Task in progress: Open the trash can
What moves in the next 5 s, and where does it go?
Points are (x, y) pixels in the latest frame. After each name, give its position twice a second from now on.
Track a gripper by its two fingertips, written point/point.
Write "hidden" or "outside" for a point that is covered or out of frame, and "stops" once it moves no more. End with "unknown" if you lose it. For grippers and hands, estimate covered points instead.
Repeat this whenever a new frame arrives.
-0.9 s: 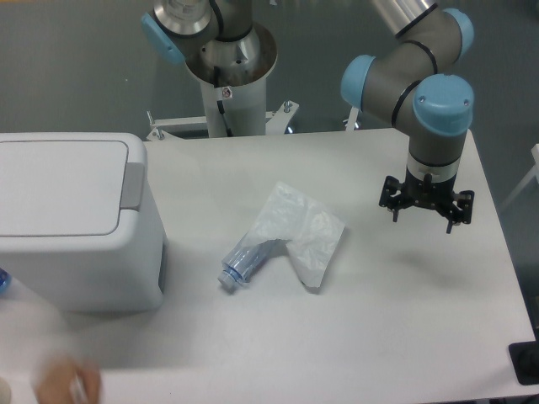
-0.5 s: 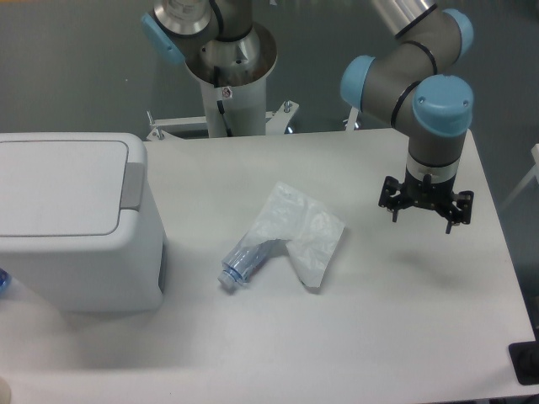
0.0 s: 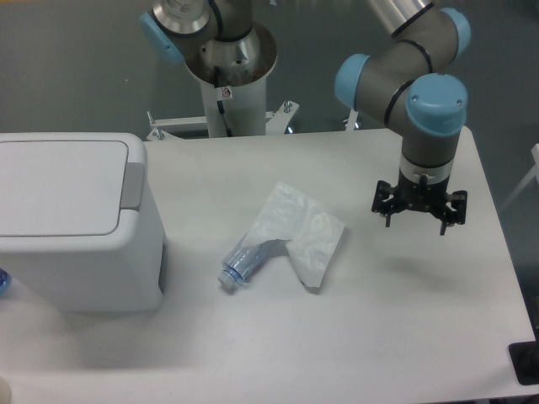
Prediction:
white trash can lid: (59, 188) (59, 188) (59, 188) (59, 188) (59, 188) (59, 188) (59, 188) (44, 180) (16, 166) (4, 160) (4, 160)
gripper: (450, 230)/(399, 223) (425, 246)/(372, 244) (388, 241)/(333, 236) (299, 233)/(240, 221) (231, 196)/(170, 180) (211, 199)/(151, 182) (206, 201)/(147, 185) (203, 205)/(145, 189) (203, 204)/(145, 188) (279, 208)/(221, 199) (380, 226)/(327, 219)

